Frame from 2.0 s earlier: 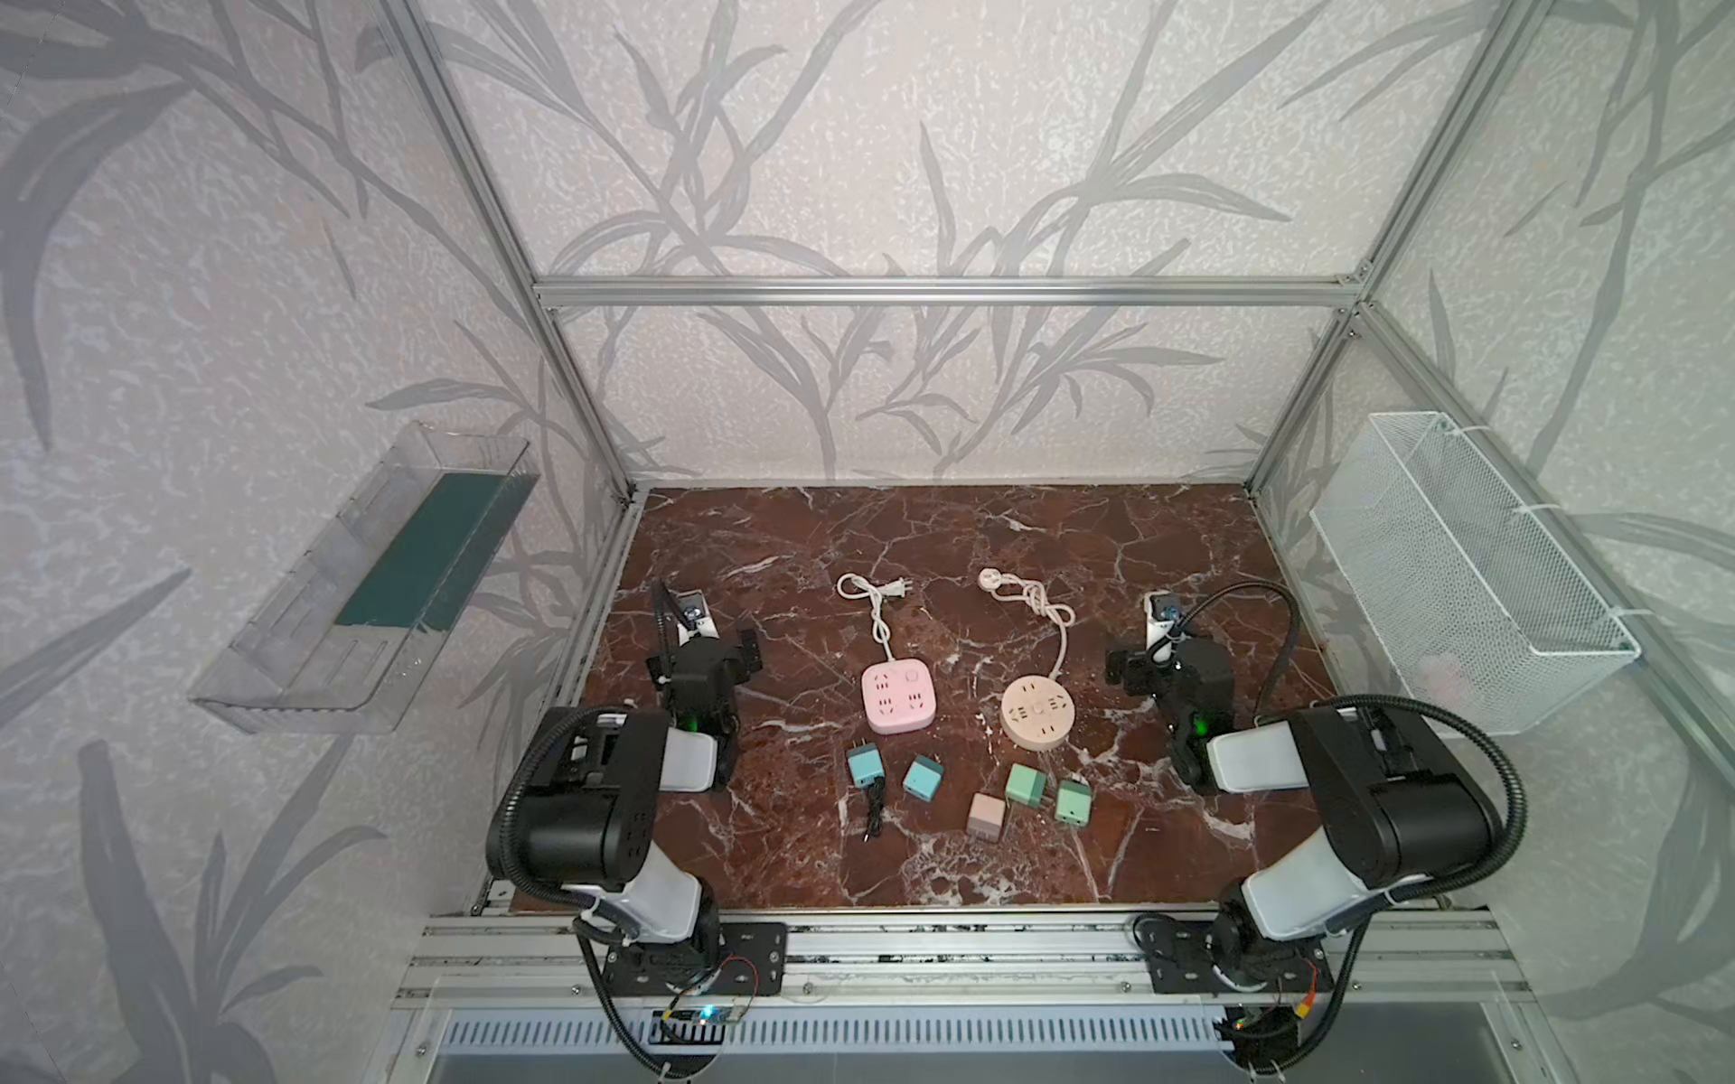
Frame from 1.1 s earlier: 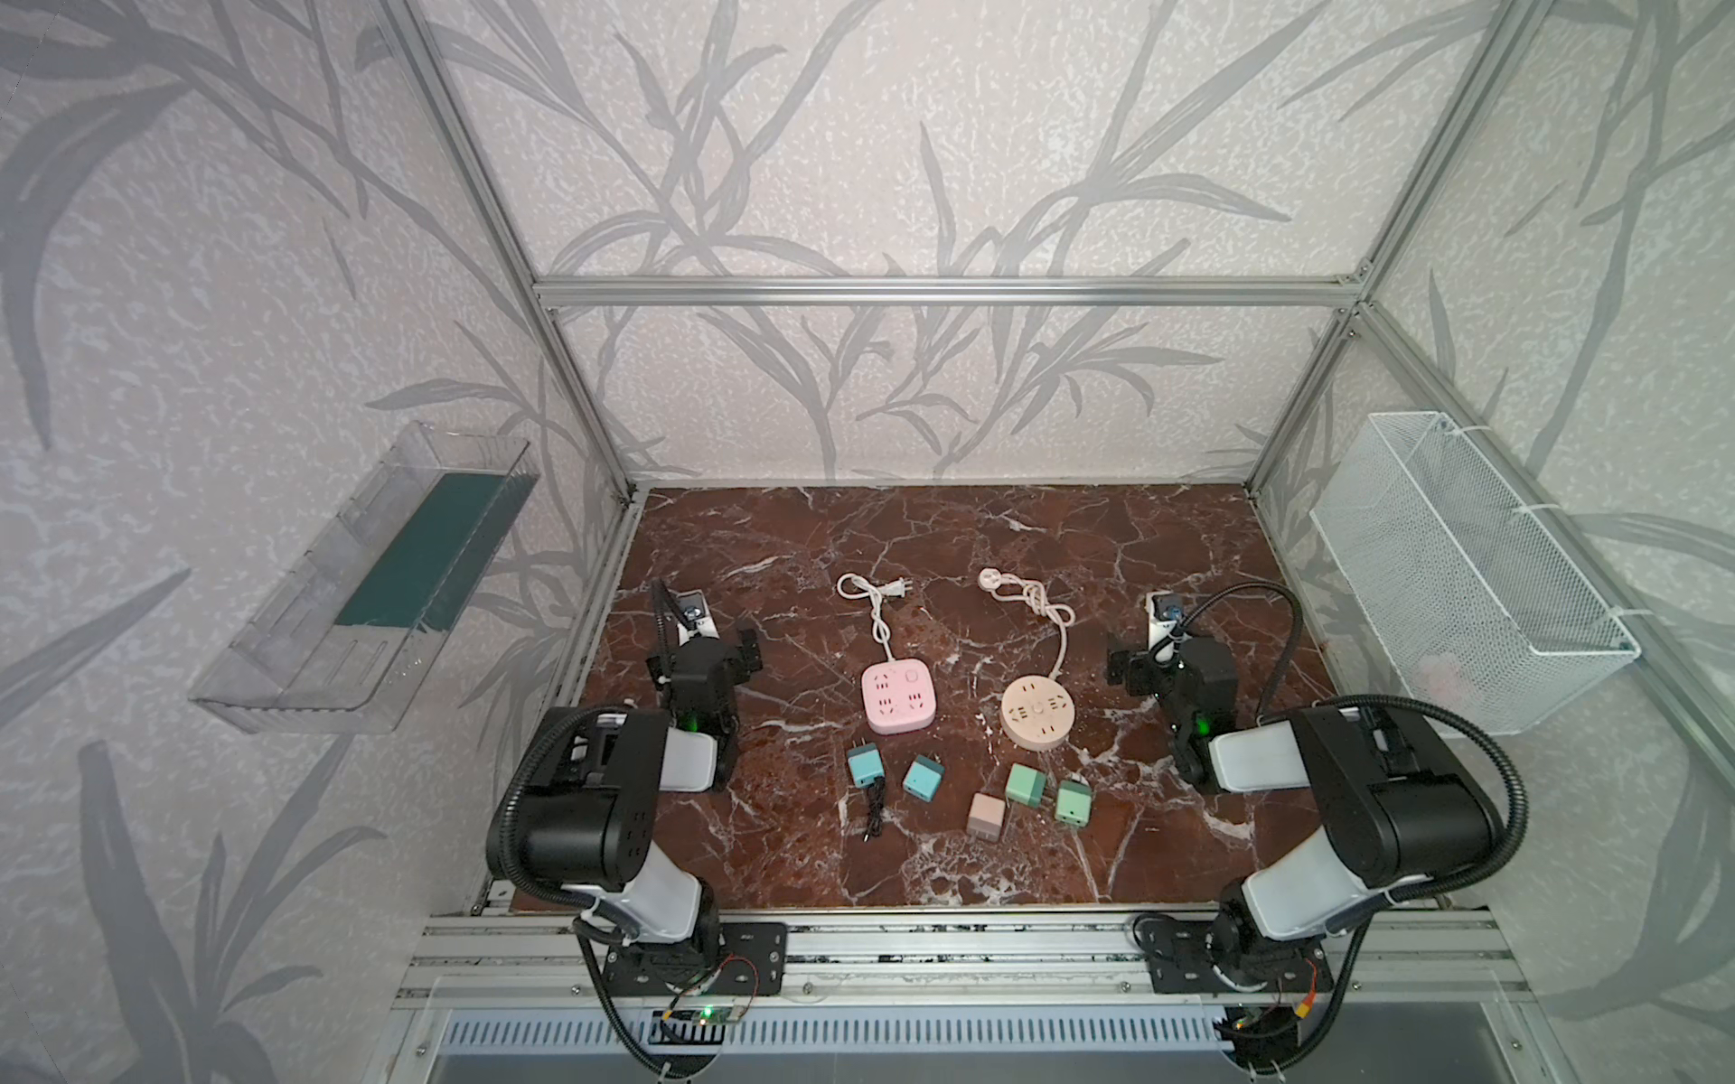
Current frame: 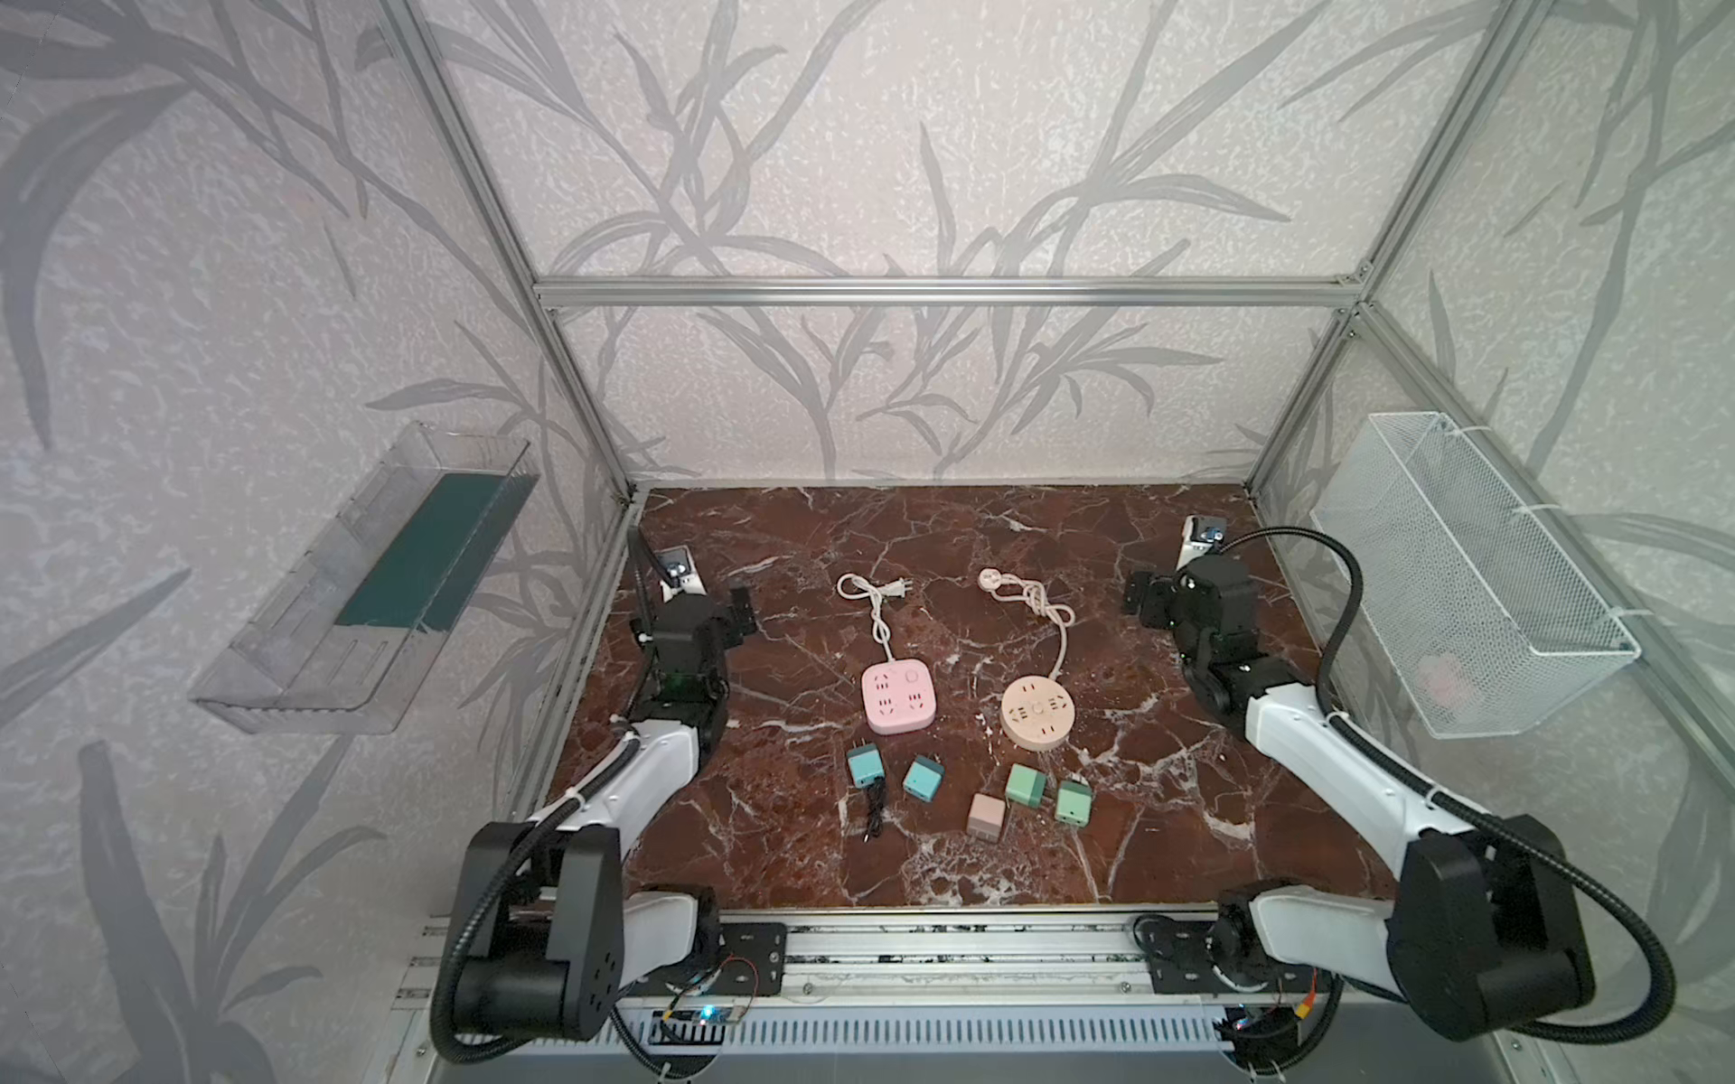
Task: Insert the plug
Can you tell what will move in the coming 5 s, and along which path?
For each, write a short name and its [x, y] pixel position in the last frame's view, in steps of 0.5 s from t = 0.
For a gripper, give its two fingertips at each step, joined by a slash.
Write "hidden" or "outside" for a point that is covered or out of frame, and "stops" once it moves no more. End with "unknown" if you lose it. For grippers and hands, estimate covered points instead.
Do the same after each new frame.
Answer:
light green plug adapter: [1074, 802] [1074, 802] [1074, 802] [1074, 802] [1074, 802] hidden hidden hidden hidden [1019, 734] [1006, 730]
robot's left gripper: [656, 599]/[727, 581] [752, 601]/[818, 593] [817, 641]/[885, 639] [819, 639]/[887, 634] [819, 639]/[886, 632] [826, 631]/[894, 628] [832, 637]/[900, 635] [840, 644]/[907, 643] [845, 657]/[906, 658] [885, 695]/[937, 697] [917, 735]/[958, 725]
robot's right gripper: [1133, 566]/[1204, 574] [1104, 663]/[1148, 669] [1075, 784]/[1119, 795] [1064, 787]/[1103, 797] [1057, 793]/[1095, 802] [1054, 802]/[1089, 810] [1056, 807]/[1090, 814] [1056, 812]/[1089, 818] [1058, 803]/[1088, 805] [1018, 763]/[1043, 751] [998, 753]/[1019, 737]

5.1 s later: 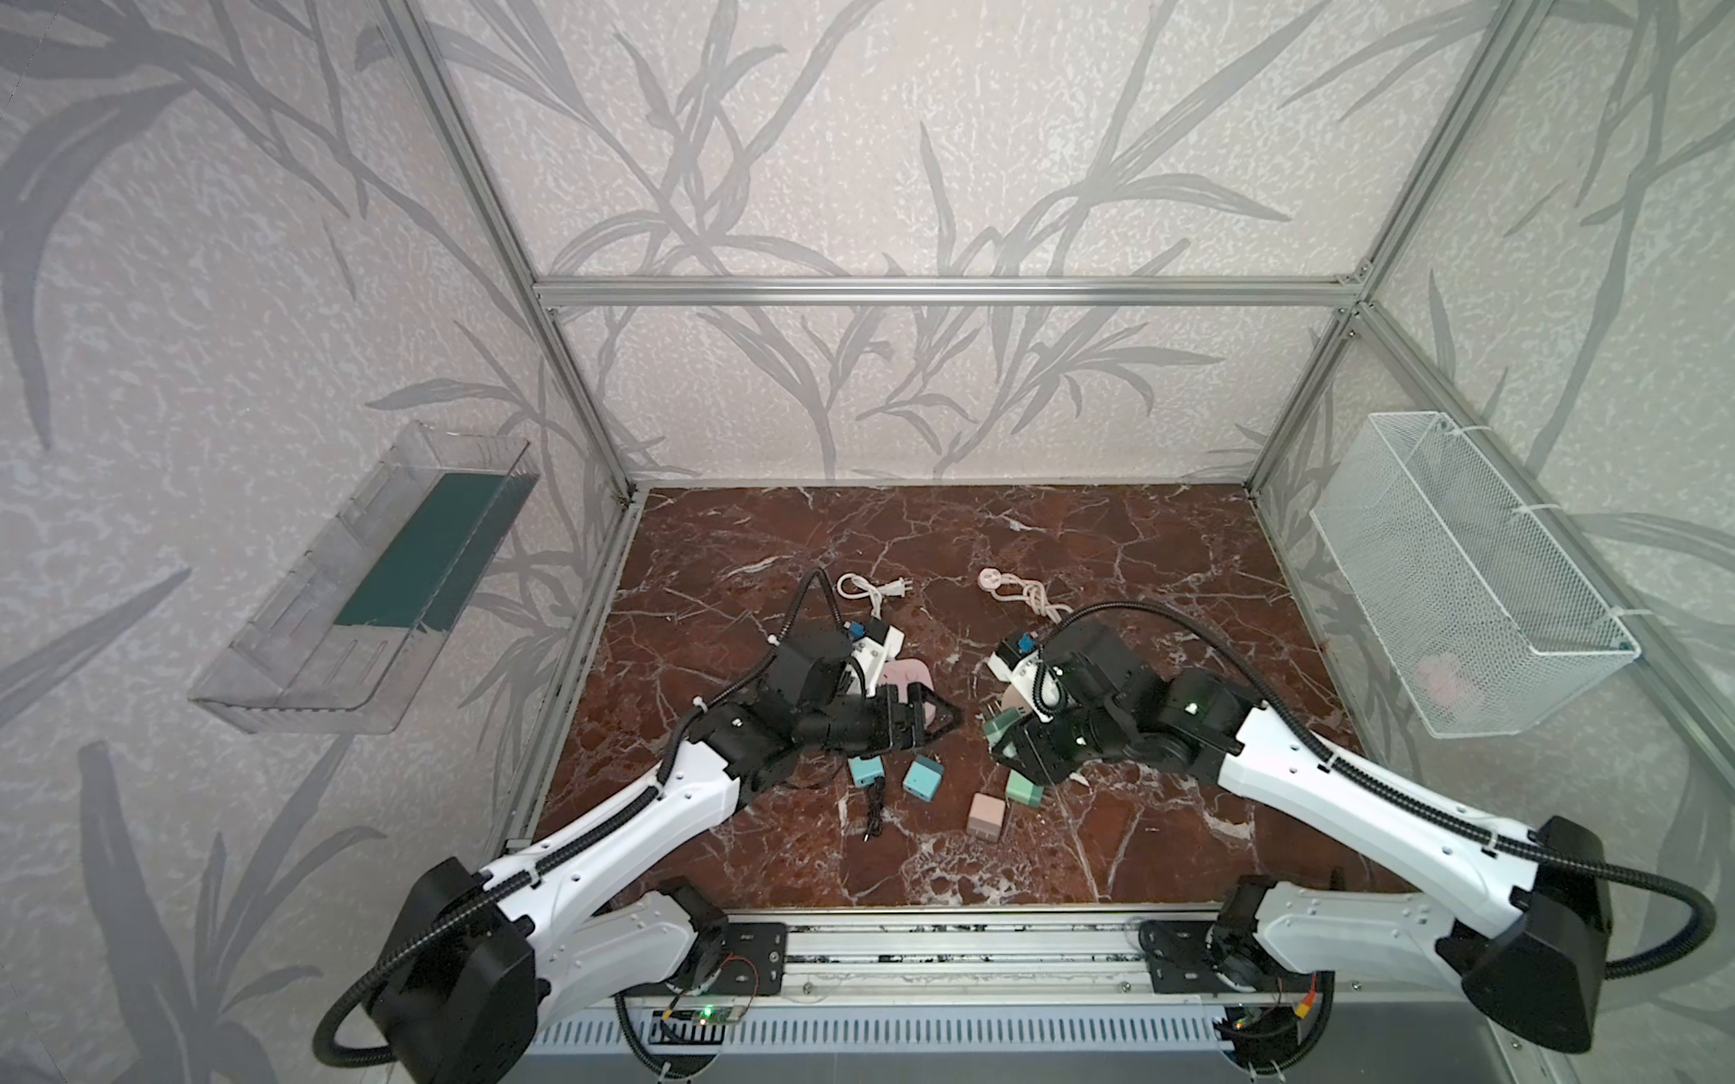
light green plug adapter: [1003, 729] [995, 734] [985, 743] [978, 741] [976, 736] [959, 697] [942, 650] [948, 639] [955, 633] stops
robot's left gripper: [922, 730]/[962, 719] [940, 733]/[977, 721] [957, 735]/[989, 725] [969, 732]/[989, 725] [979, 726]/[988, 723] [951, 685]/[958, 678] [940, 645]/[941, 634] [941, 634]/[941, 622] [952, 631]/[951, 620] stops
robot's right gripper: [995, 756]/[1017, 739] [987, 760]/[1007, 742] [977, 765]/[997, 747] [970, 760]/[990, 742] [966, 752]/[986, 734] [979, 701]/[1013, 678] [970, 658]/[996, 636] [958, 663]/[982, 635] [948, 649]/[971, 620] stops

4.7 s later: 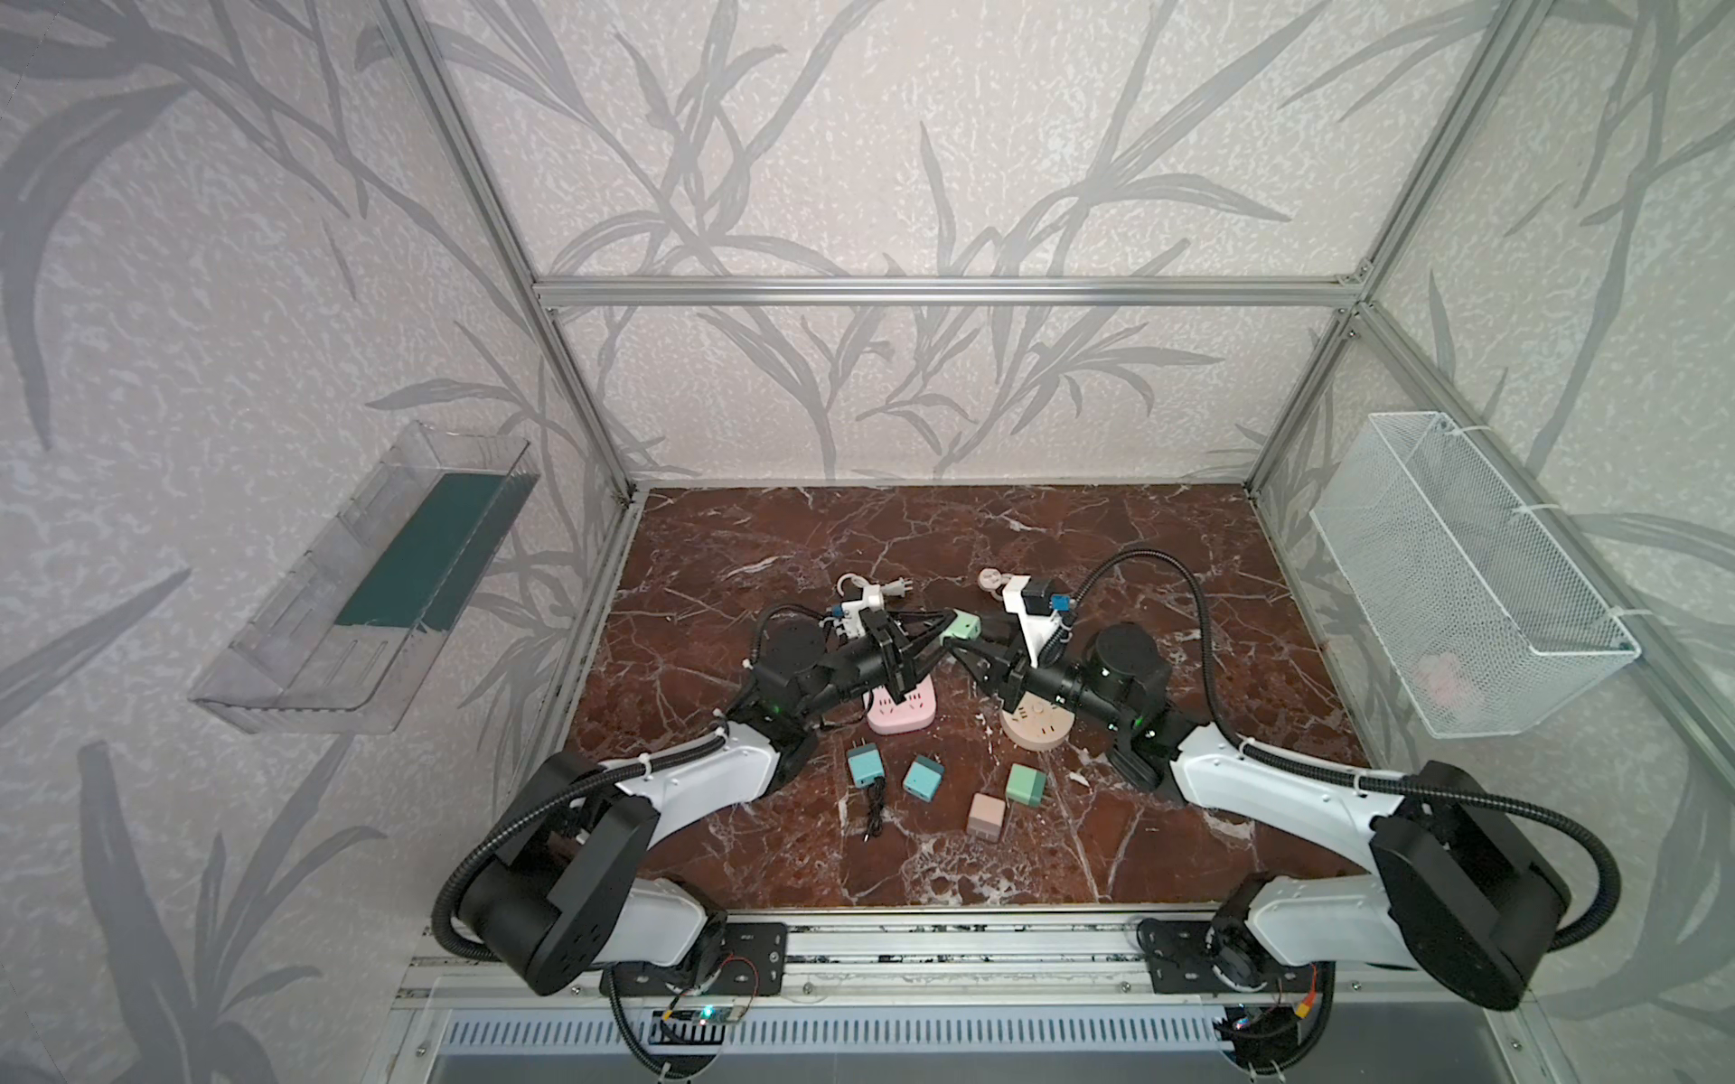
robot's left gripper: [958, 631]/[956, 619] [949, 652]/[945, 597] [839, 598]/[896, 568] [803, 629]/[875, 624] [820, 645]/[888, 645] [833, 658]/[897, 658] stops
robot's right gripper: [945, 640]/[960, 620] [952, 635]/[969, 620] [992, 601]/[1018, 598] [1026, 640]/[1054, 636] [1027, 668]/[1053, 660] [1027, 675]/[1053, 669] stops

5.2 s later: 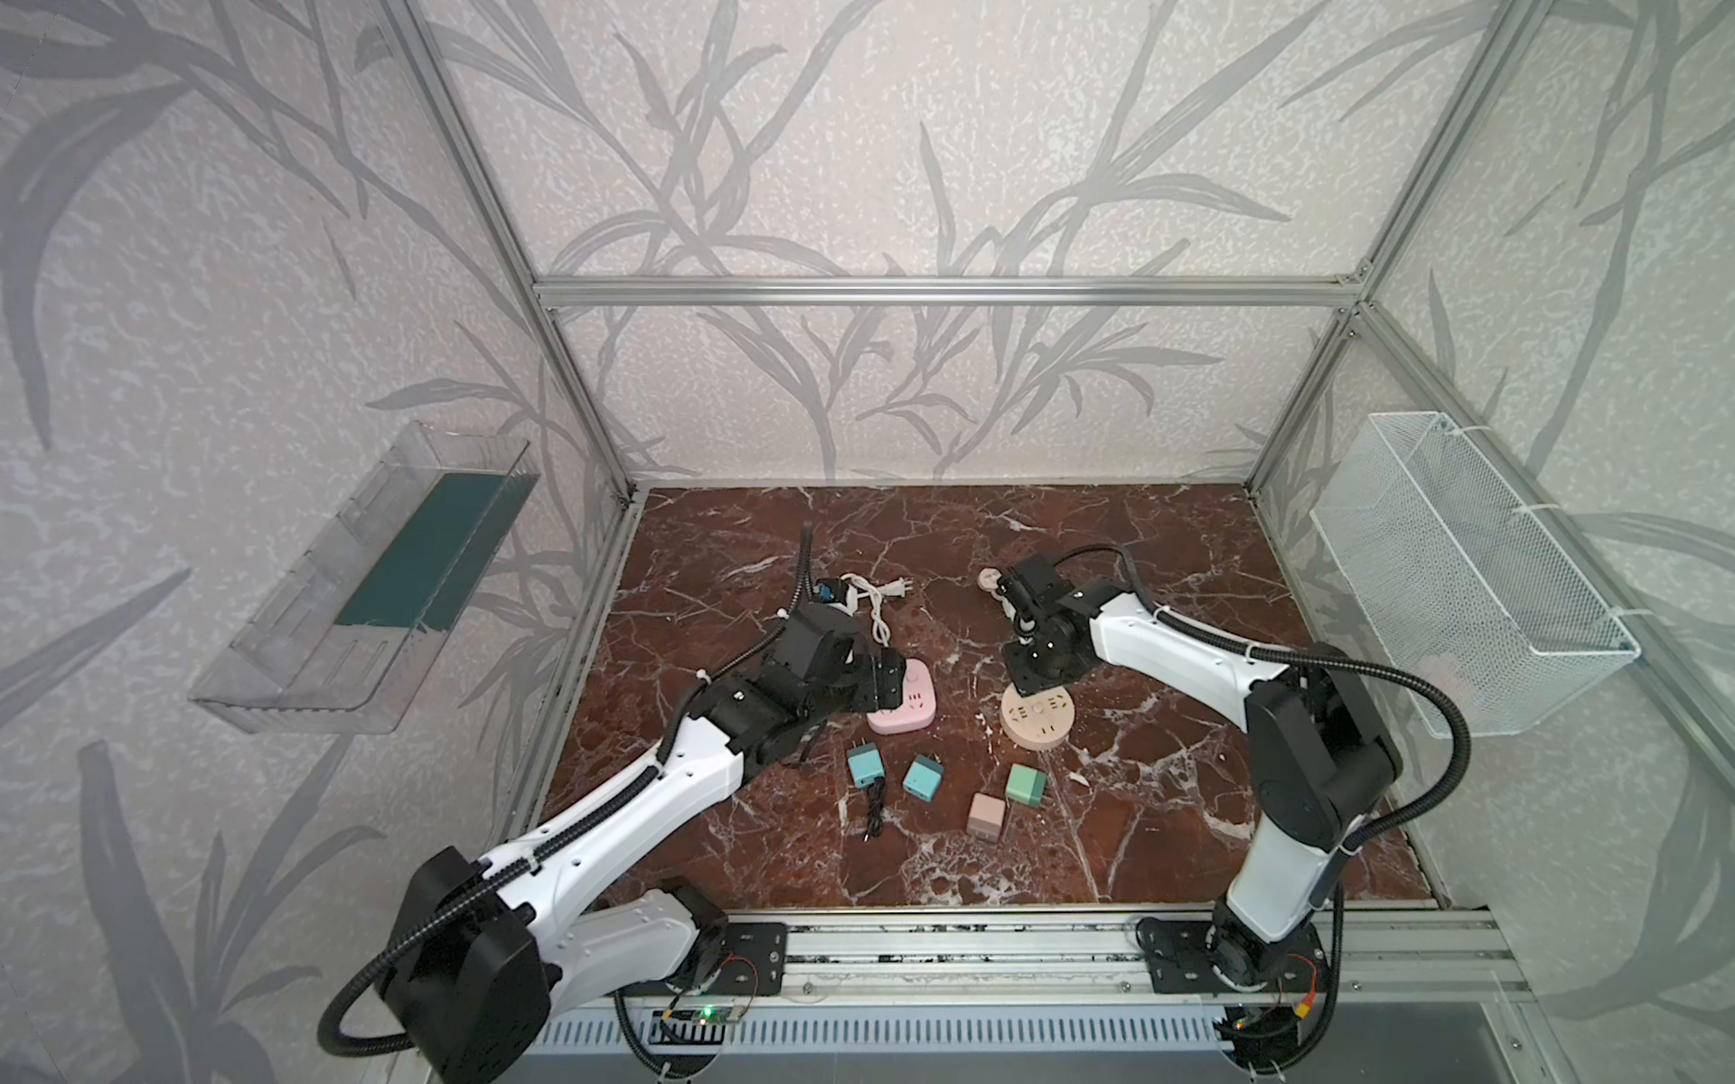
round beige power strip: [1036, 710] [1036, 710] [1033, 712] [1029, 697] [1025, 682] stops
robot's right gripper: [1017, 685]/[1042, 677] [1017, 693]/[1042, 686] [1015, 682]/[1041, 676] [1015, 659]/[1041, 656] [1012, 636]/[1037, 636] [1005, 638]/[1036, 637] [1014, 647]/[1052, 644] [1023, 770]/[1057, 752] [1020, 792]/[1052, 769] [1015, 800]/[1046, 774] [1013, 804]/[1040, 780]

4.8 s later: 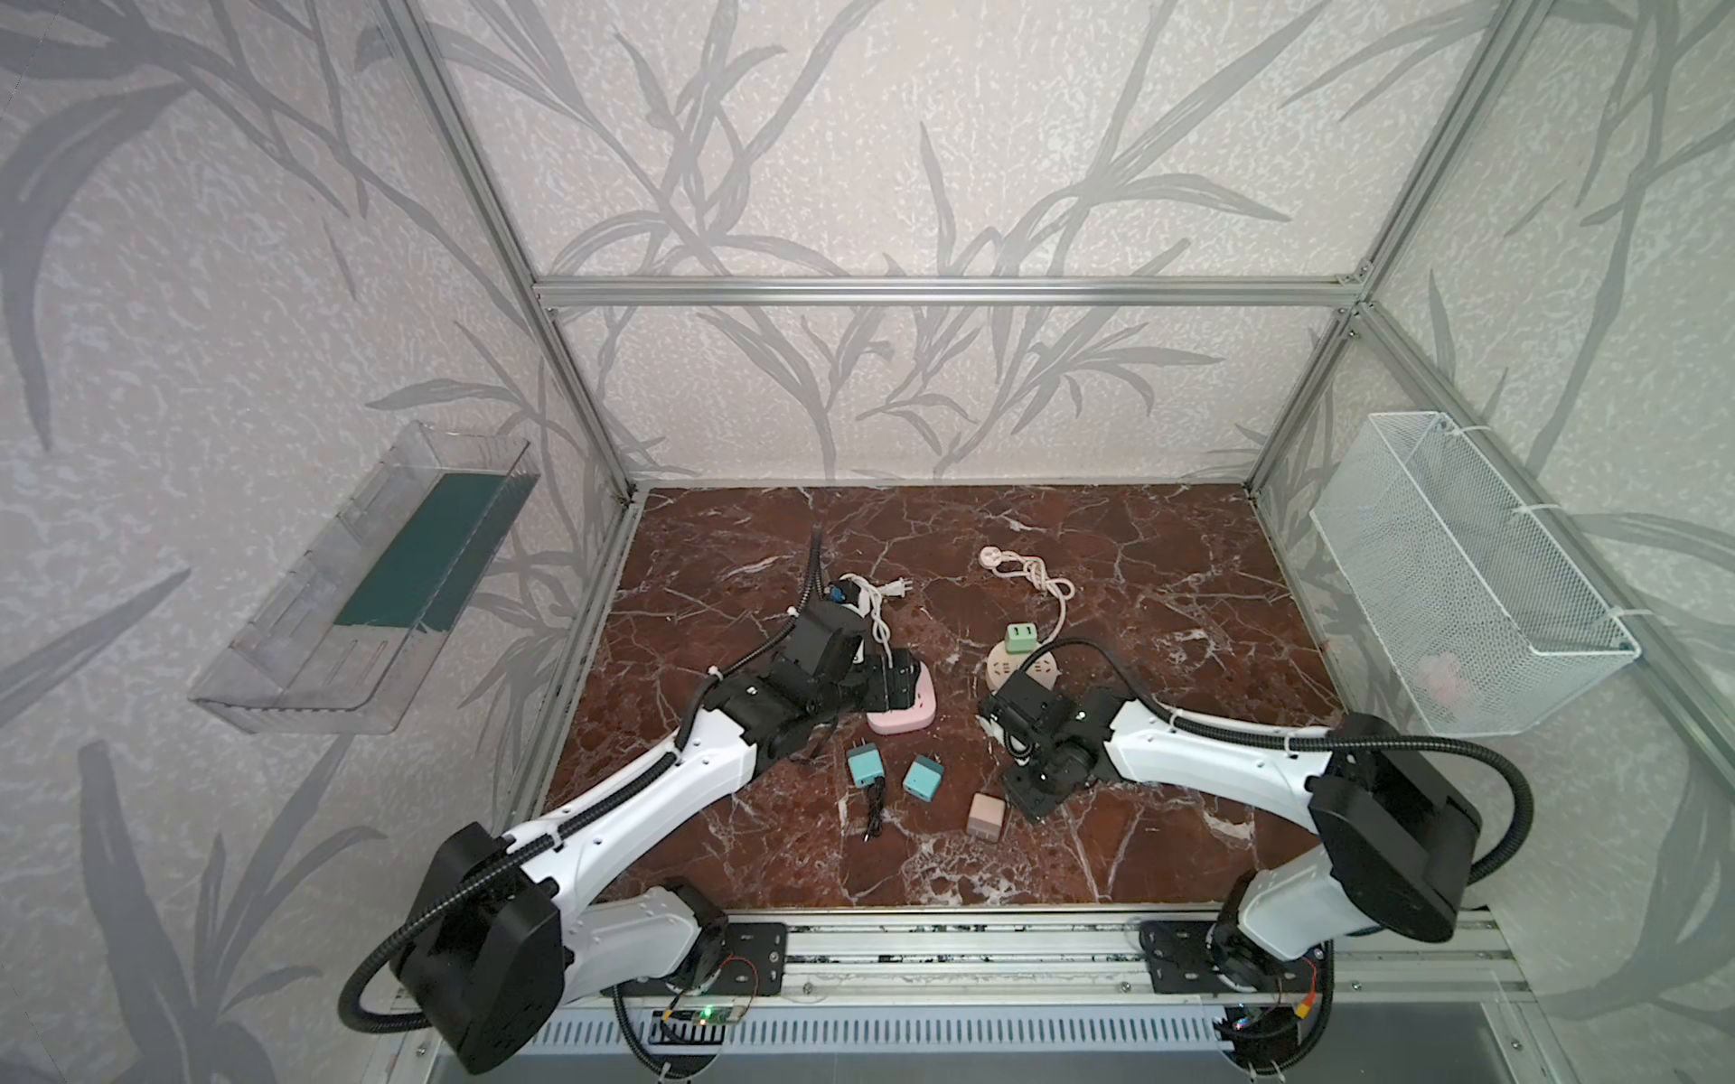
green plug adapter: hidden hidden [1014, 751] [1001, 725] [992, 713] [985, 706] [976, 698] [968, 691] [967, 688] [965, 683] hidden
robot's left gripper: [858, 669]/[918, 667] [858, 669]/[918, 667] [860, 674]/[918, 673] [907, 677]/[956, 667] [935, 692]/[976, 682] [953, 696]/[986, 687] [964, 694]/[988, 688] [972, 695]/[987, 691] [970, 697]/[983, 694] [959, 684]/[972, 682] [957, 664]/[972, 664]
robot's right gripper: [1014, 804]/[1044, 777] [1014, 799]/[1035, 781] [1013, 775]/[1036, 758] [996, 748]/[1018, 730] [988, 741]/[1010, 724] [978, 728]/[1000, 711] [974, 724]/[996, 707] [969, 718]/[990, 701] [966, 720]/[988, 704] [982, 691]/[1011, 674] [1015, 679]/[1044, 668]

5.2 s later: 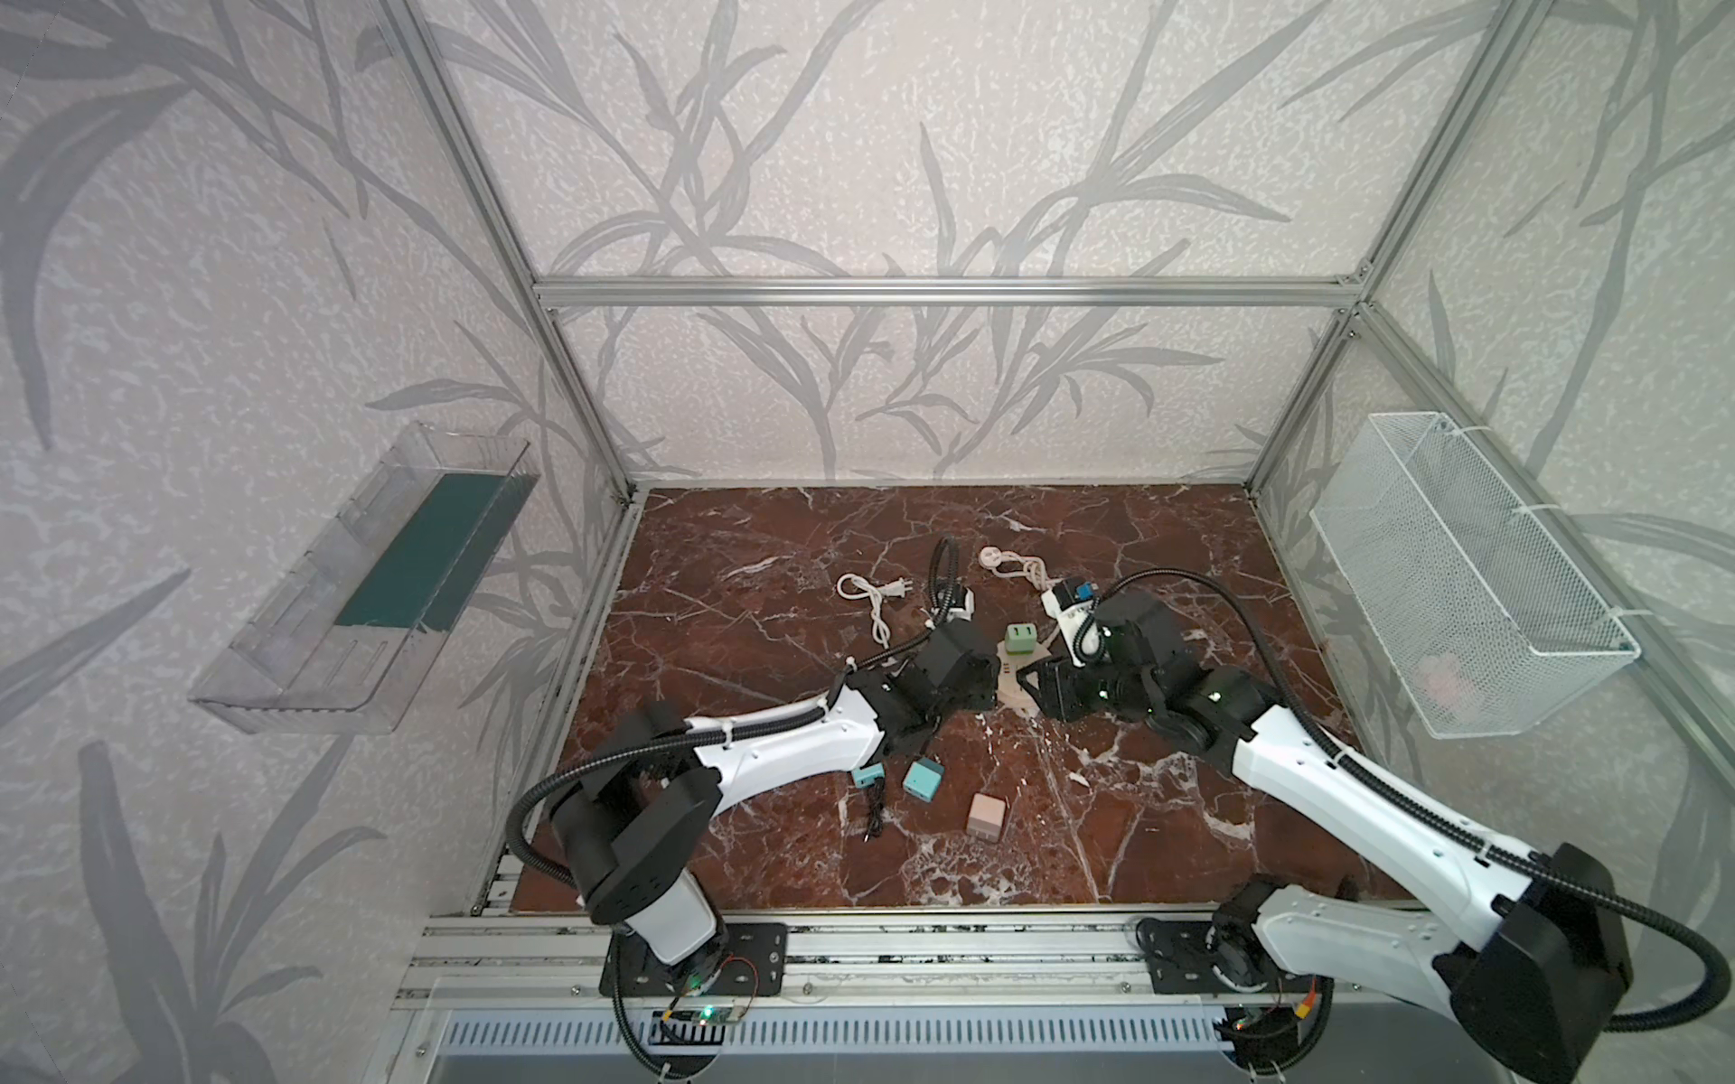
robot's left gripper: [970, 656]/[984, 657] [976, 658]/[990, 658] [988, 641]/[1002, 640] [987, 646]/[1001, 643] [988, 646]/[1001, 643] [991, 647]/[1005, 644] [991, 650]/[1005, 647] [991, 654]/[1005, 651] [989, 656]/[1003, 654] [996, 654]/[1010, 653] [1006, 649]/[1020, 648]
robot's right gripper: [1019, 675]/[1049, 665] [1066, 661]/[1094, 659] stops

